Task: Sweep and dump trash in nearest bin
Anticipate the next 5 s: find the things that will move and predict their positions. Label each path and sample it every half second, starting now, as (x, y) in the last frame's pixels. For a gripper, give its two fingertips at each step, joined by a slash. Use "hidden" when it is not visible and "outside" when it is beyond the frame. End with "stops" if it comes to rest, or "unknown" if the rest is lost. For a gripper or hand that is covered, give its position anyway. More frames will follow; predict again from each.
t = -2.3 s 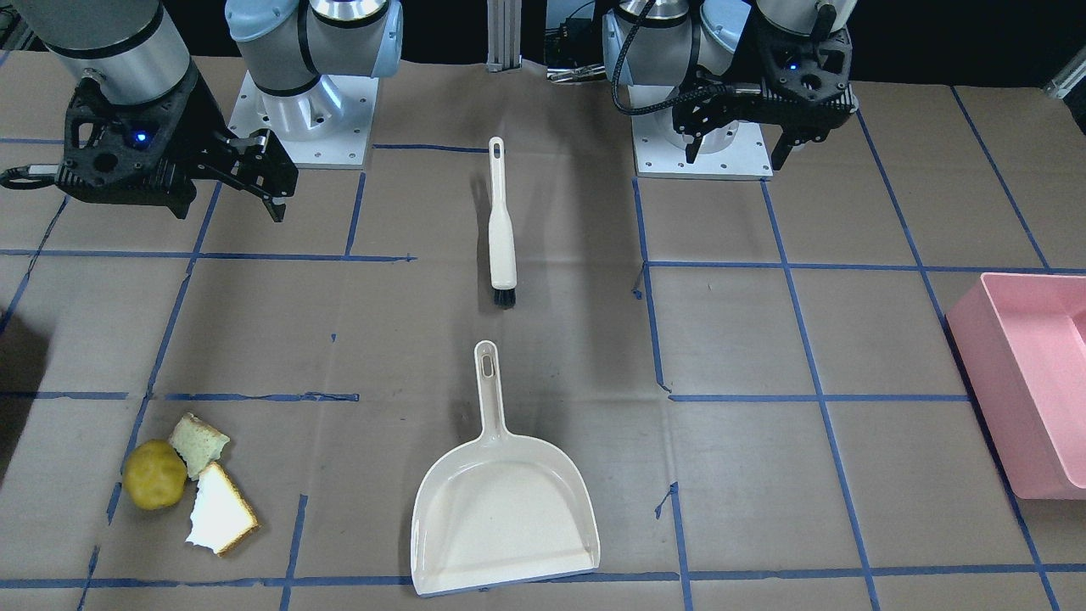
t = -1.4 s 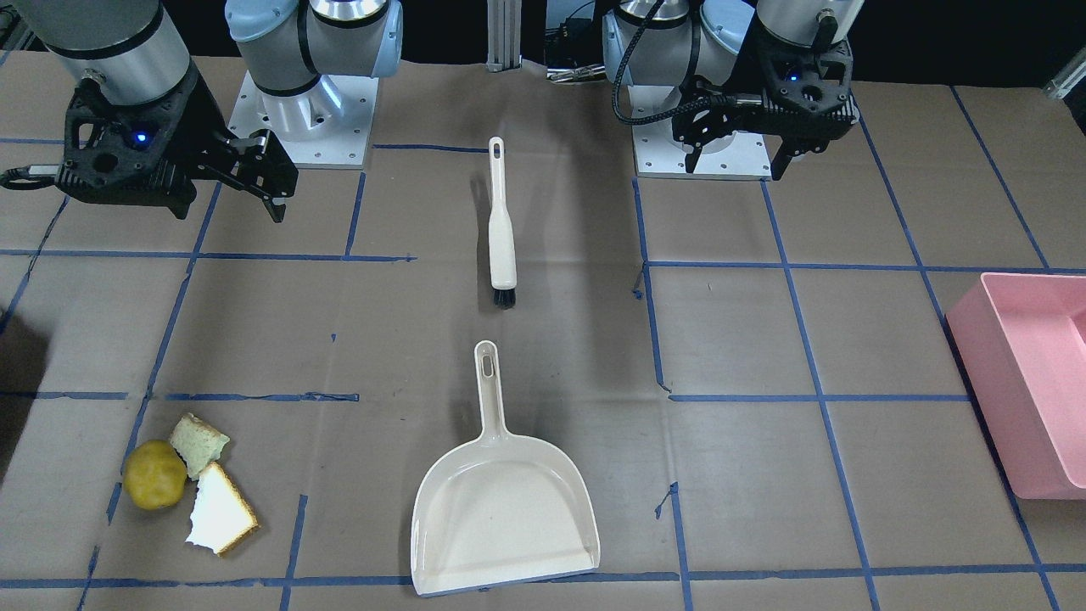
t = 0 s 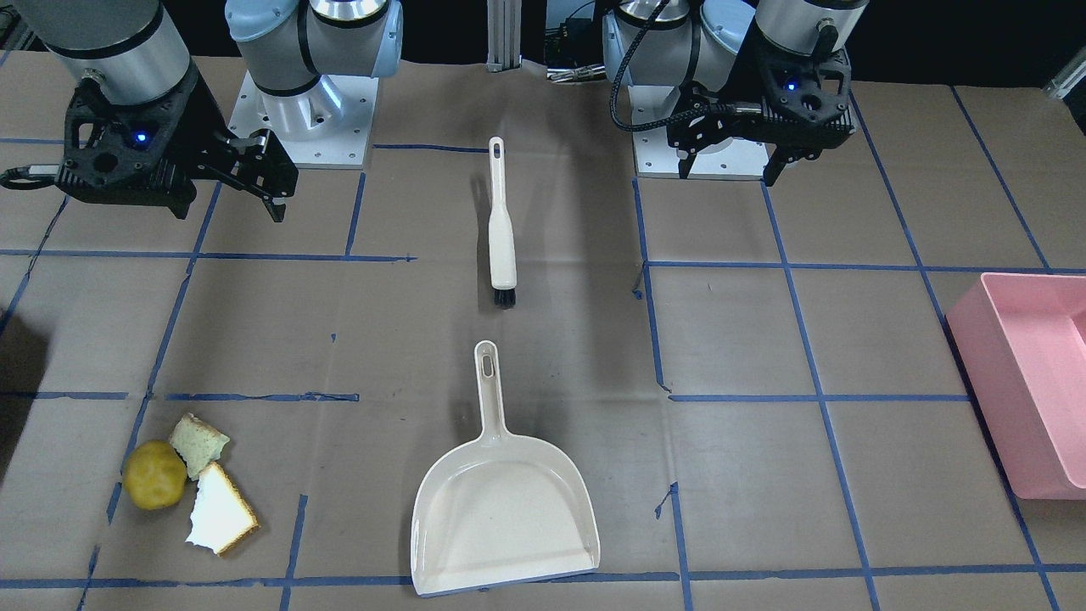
robot's left gripper: (763, 182)/(685, 175) (757, 180)/(680, 171) (746, 176)/(671, 167) (655, 191)/(586, 181) (569, 198)/(505, 190) (551, 204)/(491, 199) (535, 205)/(479, 203) (535, 201)/(481, 201) (527, 197)/(474, 197) stops

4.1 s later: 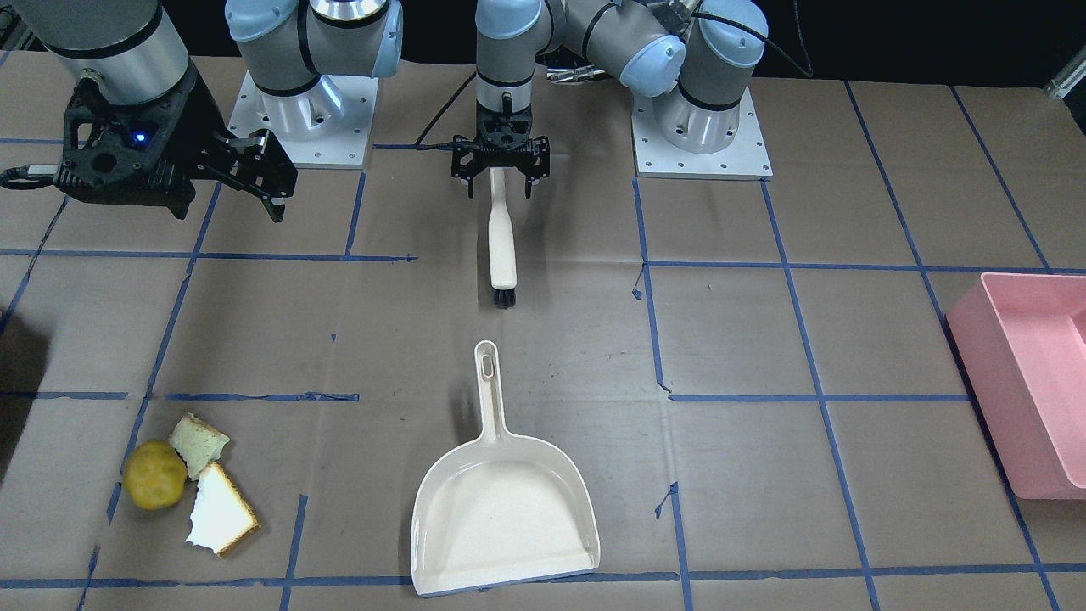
white hand brush with dark bristles: (501, 229) (501, 229) (501, 229) (501, 229) (499, 226) (499, 223) (523, 230) (549, 237) (582, 243) (616, 250) (643, 252)
robot's left gripper: (525, 195)/(473, 195) (524, 193)/(478, 193) (524, 191)/(482, 191) (520, 193)/(488, 193) (507, 191)/(493, 191) (505, 183)/(490, 182) (529, 178)/(513, 178) (563, 194)/(545, 196) (612, 202)/(593, 204) (631, 192)/(612, 194) (648, 183)/(628, 183)
robot's right gripper: (279, 217)/(191, 214) (279, 217)/(190, 214) (279, 217)/(190, 214) (279, 217)/(190, 214) (279, 217)/(190, 214) (279, 217)/(190, 214) (280, 217)/(192, 213) (279, 215)/(191, 211) (279, 217)/(189, 213) (289, 252)/(199, 250) (352, 313)/(262, 316)

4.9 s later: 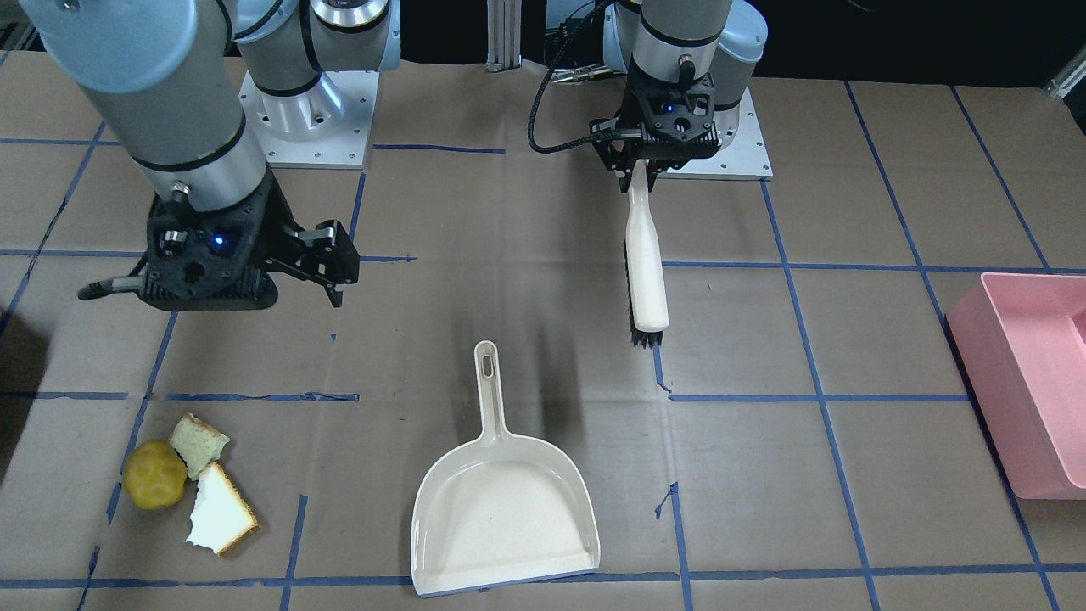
white hand brush with dark bristles: (643, 255) (644, 243) (646, 231) (647, 222) (648, 221) (648, 221) (648, 221) (647, 221) stops
white plastic dustpan: (502, 497) (502, 497) (502, 497) (502, 497) (502, 497) (502, 497) (498, 497) (482, 498) (466, 499) (448, 499) (402, 494)
robot's left gripper: (645, 188)/(626, 188) (651, 158)/(632, 158) stops
robot's right gripper: (336, 298)/(246, 300) (438, 375)/(354, 381) (510, 389)/(435, 396) (528, 404)/(459, 413) (521, 411)/(454, 419) (521, 402)/(456, 409) (516, 407)/(465, 412) (502, 411)/(477, 414) (490, 413)/(466, 414) (465, 395)/(439, 396) (411, 391)/(382, 392)

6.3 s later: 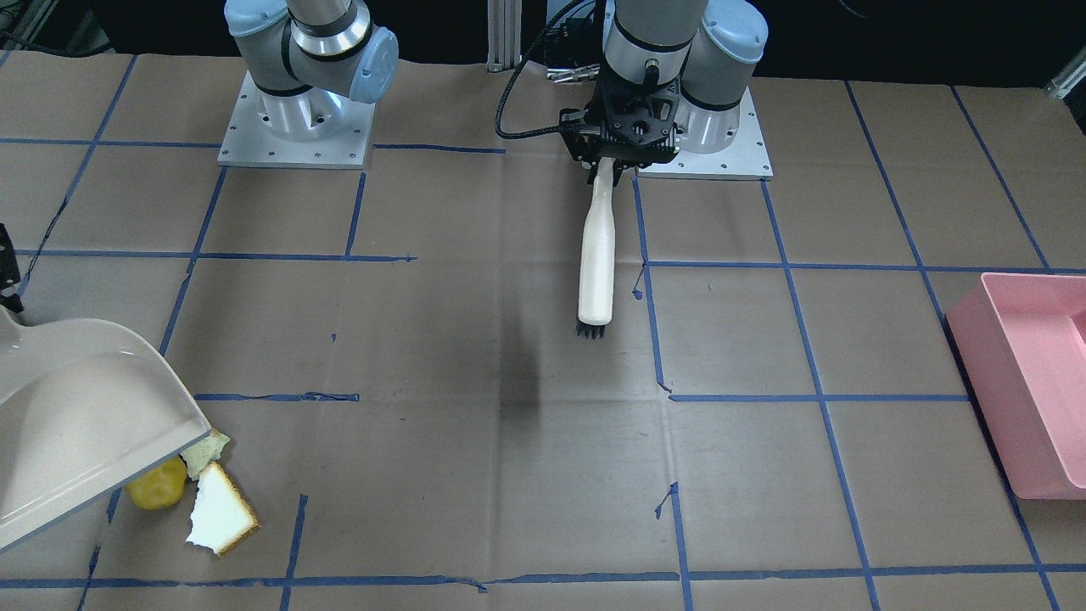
white hand brush with dark bristles: (597, 248) (513, 282) (441, 325) (369, 370) (309, 411) (298, 440) (287, 469) (280, 480) (276, 469) (252, 449) (219, 435)
white plastic dustpan: (71, 417) (25, 375) (25, 384) (30, 398) (35, 411) (41, 421) (48, 431) (53, 439) (57, 445) stops
yellow potato: (154, 475) (154, 475) (154, 475) (154, 475) (154, 475) (154, 475) (154, 475) (154, 475) (154, 475) (146, 470) (132, 458)
small greenish bread chunk: (199, 443) (199, 443) (199, 443) (199, 443) (199, 443) (199, 443) (199, 443) (199, 443) (199, 443) (192, 434) (181, 418)
white bread slice with crust: (221, 511) (221, 511) (221, 511) (221, 511) (221, 511) (221, 511) (221, 511) (220, 511) (219, 511) (202, 500) (179, 489)
robot's left gripper: (610, 184)/(591, 182) (543, 217)/(524, 212) (474, 253)/(455, 247) (401, 297)/(381, 291) (340, 354)/(320, 351) (324, 400)/(305, 398) (324, 422)/(307, 420) (317, 417)/(301, 415) (307, 406)/(291, 404) (289, 393)/(272, 391) (260, 383)/(242, 381)
robot's right gripper: (18, 309)/outside outside outside outside outside outside outside outside outside stops

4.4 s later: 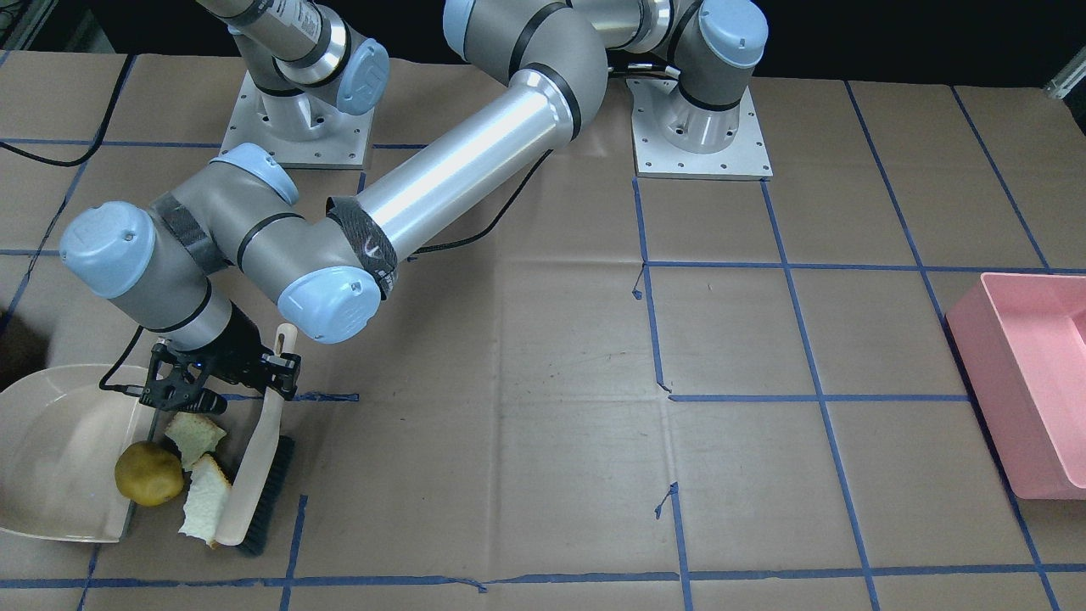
white hand brush with dark bristles: (261, 453) (228, 439) (194, 425) (144, 404) (90, 382) (131, 376) (182, 371) (222, 366) (215, 362) (191, 361) (125, 363)
white plastic dustpan: (58, 450) (60, 449) (62, 448) (67, 447) (73, 446) (76, 446) (80, 445) (84, 445) (86, 444) stops
yellow potato: (149, 474) (136, 461) (123, 449) (97, 438) (69, 427) (80, 428) (96, 430) (108, 431) (108, 431) (103, 433) (90, 440)
small greenish bread chunk: (195, 438) (184, 422) (173, 407) (178, 402) (186, 401) (191, 401) (196, 401) (200, 401) (199, 401) (191, 402) (165, 407)
white bread slice with crust: (209, 502) (185, 492) (162, 482) (149, 473) (138, 464) (144, 463) (150, 462) (156, 462) (157, 461) (154, 463) (140, 476)
robot's left gripper: (294, 396)/(277, 394) (271, 386)/(254, 384) (227, 370)/(209, 367) (163, 332)/(142, 329) (103, 294)/(79, 290) (164, 333)/(142, 332) (218, 320)/(199, 323) (238, 308)/(220, 314) (225, 300)/(207, 306) (193, 305)/(174, 310) (119, 306)/(97, 307)

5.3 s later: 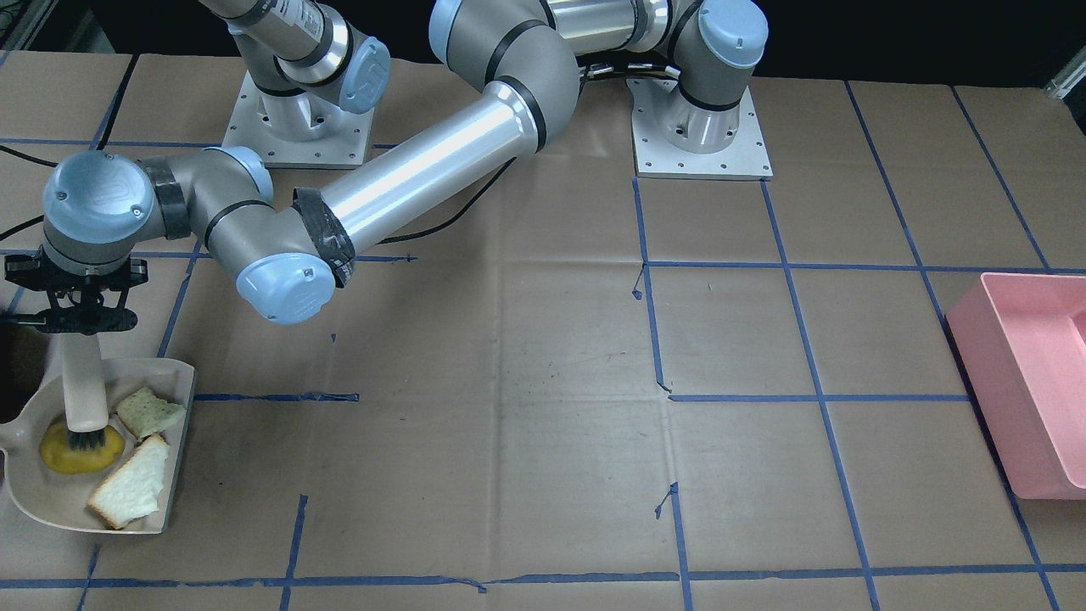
white hand brush with dark bristles: (83, 365) (145, 384) (208, 402) (270, 421) (405, 396) (448, 326) (470, 270) (480, 244) (487, 236) stops
white plastic dustpan: (95, 443) (94, 446) (93, 450) (92, 453) (85, 452) (76, 442) (46, 419) (20, 401) hidden hidden hidden
yellow potato: (81, 445) (79, 450) (76, 456) (73, 462) (59, 462) (46, 449) (20, 423) (0, 402) hidden hidden hidden
small greenish bread chunk: (148, 411) (147, 414) (147, 416) (146, 419) (138, 416) (132, 407) (100, 383) (71, 363) hidden hidden hidden
white bread slice with crust: (131, 484) (128, 488) (126, 492) (124, 496) (113, 496) (102, 489) (65, 466) (34, 446) hidden hidden hidden
robot's left gripper: (88, 295)/(64, 295) (131, 310)/(108, 312) (210, 317)/(188, 319) (301, 328)/(276, 328) (428, 296)/(403, 297) (465, 223)/(443, 224) (480, 185)/(461, 185) (486, 175)/(470, 174) (500, 168)/(485, 168) (501, 177)/(486, 176) (504, 180)/(489, 180)

